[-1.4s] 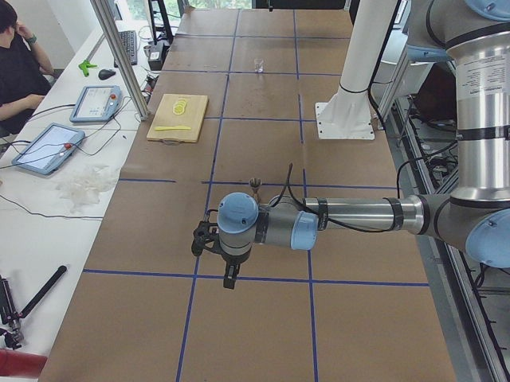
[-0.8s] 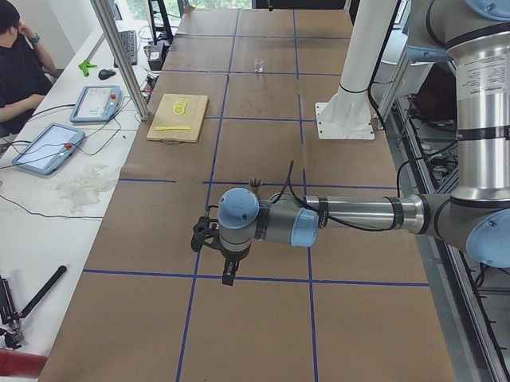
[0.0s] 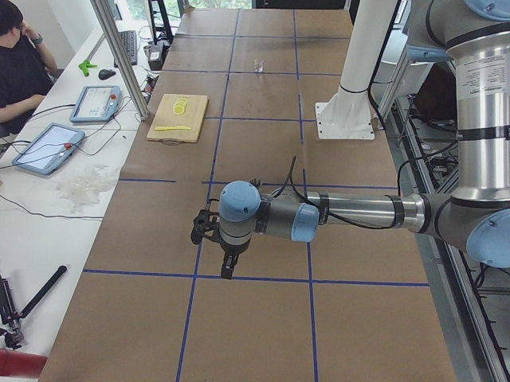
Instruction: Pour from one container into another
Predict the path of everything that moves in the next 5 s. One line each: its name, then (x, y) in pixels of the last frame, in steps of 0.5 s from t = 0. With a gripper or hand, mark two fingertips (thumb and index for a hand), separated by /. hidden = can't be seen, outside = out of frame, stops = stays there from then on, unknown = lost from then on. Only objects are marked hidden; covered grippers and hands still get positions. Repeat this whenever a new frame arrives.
hand on the left: (41, 95)/(45, 99) (37, 101)/(41, 105) (33, 107)/(36, 111) (31, 111)/(34, 114) outside outside outside outside (35, 103)/(38, 107) stops
hand on the right: (22, 31)/(21, 23) outside outside outside outside outside (53, 77)/(58, 78) (45, 77)/(52, 76) (34, 76)/(43, 73) (32, 77)/(40, 73) (30, 77)/(38, 73)
robot's left gripper: (228, 273)/(237, 245) (221, 265)/(231, 238) (199, 251)/(215, 226) (193, 245)/(211, 222) (195, 229)/(217, 210) (205, 204)/(223, 185) (225, 190)/(238, 171) (235, 186)/(246, 168) (243, 190)/(252, 171) (249, 195)/(256, 176) (250, 195)/(258, 176)

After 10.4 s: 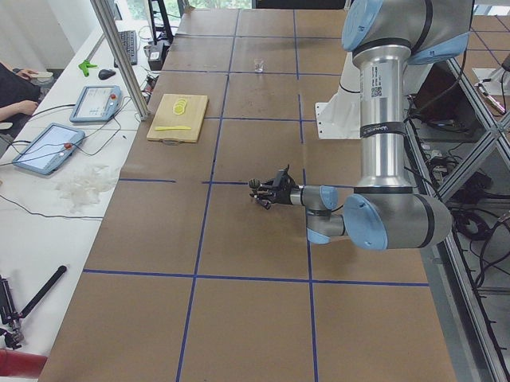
small metal jigger: (254, 191) (254, 191) (253, 190) (254, 185) (255, 176) (251, 159) (248, 148) hidden hidden hidden hidden
robot's left gripper: (250, 195)/(253, 189) (250, 196)/(253, 190) (251, 195)/(253, 191) (251, 189)/(254, 185) (252, 181)/(255, 178) (247, 167)/(251, 166) (242, 141)/(246, 140) (233, 118)/(238, 118) (229, 103)/(234, 103) (234, 98)/(239, 98) (237, 96)/(241, 96)
robot's right gripper: (259, 7)/(256, 1) (259, 7)/(256, 1) (259, 7)/(256, 1) (259, 7)/(256, 1) (258, 6)/(256, 1) (258, 6)/(256, 0) (257, 6)/(256, 1) (257, 6)/(255, 0) (256, 6)/outside (254, 5)/outside (251, 18)/(253, 13)

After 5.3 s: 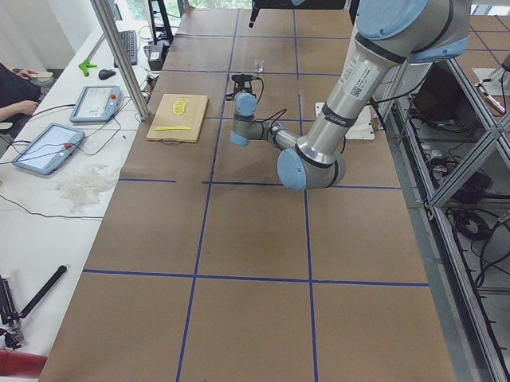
hand on the left: (36, 102)/(39, 105) (36, 102)/(39, 105) (36, 102)/(39, 105) (36, 102)/(39, 105) (36, 102)/(39, 105) (36, 102)/(39, 105) (36, 102)/(39, 105) (35, 102)/(38, 105) (33, 98)/(37, 100) (21, 74)/(26, 71) (14, 53)/(19, 45)
hand on the right: (30, 77)/(38, 73) (30, 77)/(38, 73) (30, 77)/(38, 73) (31, 77)/(39, 73) (33, 78)/(40, 74) (35, 78)/(43, 75) (41, 80)/(48, 77) (46, 81)/(54, 80) (50, 84)/(57, 84) (41, 91)/(46, 95) (33, 96)/(37, 103)
robot's right gripper: (250, 29)/(252, 23) (250, 43)/(254, 36) (252, 51)/(256, 42) (254, 56)/(257, 48) (256, 61)/(259, 52) (256, 64)/(260, 55) (256, 67)/(260, 58) (257, 69)/(260, 59) (256, 70)/(258, 63) stops

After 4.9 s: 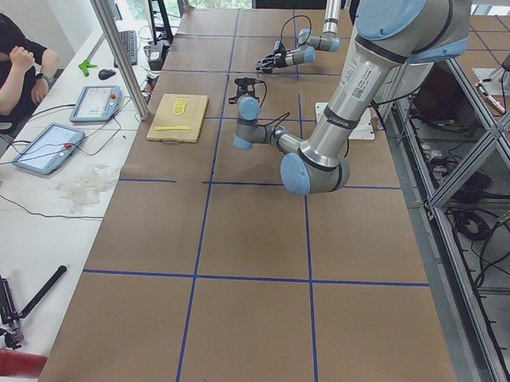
small clear glass cup: (259, 66) (255, 63) (249, 61) (240, 59) (236, 60) (233, 61) (233, 61) (234, 62) (237, 64) (239, 65) (240, 66)
hand on the left: (11, 54)/(18, 47) (24, 49)/(26, 38) (34, 46)/(32, 34) (38, 48)/(35, 39) outside outside outside outside outside outside outside
robot's right gripper: (255, 70)/(257, 64) (253, 68)/(255, 63) (245, 64)/(247, 58) (236, 62)/(237, 55) (233, 65)/(234, 57) (230, 65)/(230, 58) (229, 66)/(230, 57) (231, 68)/(231, 58) (234, 70)/(233, 59) (236, 71)/(235, 60) (238, 73)/(237, 62)

